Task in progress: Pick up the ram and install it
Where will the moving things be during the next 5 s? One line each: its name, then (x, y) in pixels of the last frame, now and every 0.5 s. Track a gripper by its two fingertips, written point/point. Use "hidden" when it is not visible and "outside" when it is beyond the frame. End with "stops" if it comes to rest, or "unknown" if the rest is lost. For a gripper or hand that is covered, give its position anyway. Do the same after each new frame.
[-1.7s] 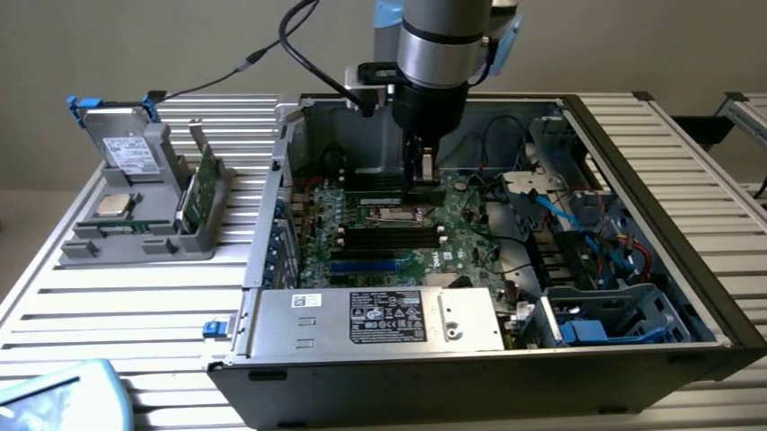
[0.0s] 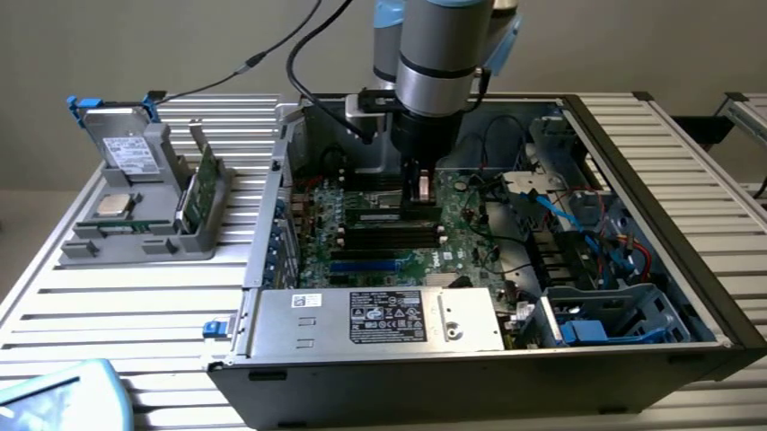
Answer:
RAM stick: (389, 214) (389, 218) (389, 221) (389, 224) (389, 226) (389, 228) stops
gripper: (407, 213)/(408, 215) (407, 217)/(407, 219) (407, 219)/(407, 221) (406, 222)/(407, 224) (406, 224)/(407, 226) (406, 226)/(407, 228) stops

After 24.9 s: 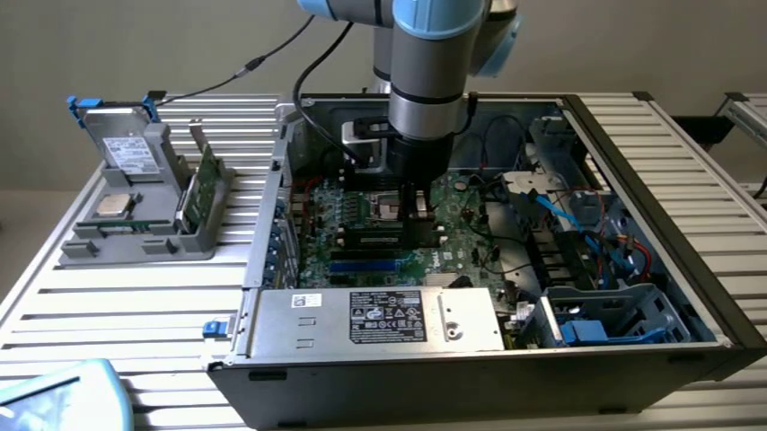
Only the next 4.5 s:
gripper: (405, 220)/(409, 245) (405, 217)/(409, 241) (405, 217)/(409, 241) (405, 217)/(409, 241) (405, 217)/(409, 241) (405, 219)/(408, 240) (405, 219)/(408, 235) (406, 221)/(408, 233) (407, 227)/(407, 227) (411, 227)/(411, 227)

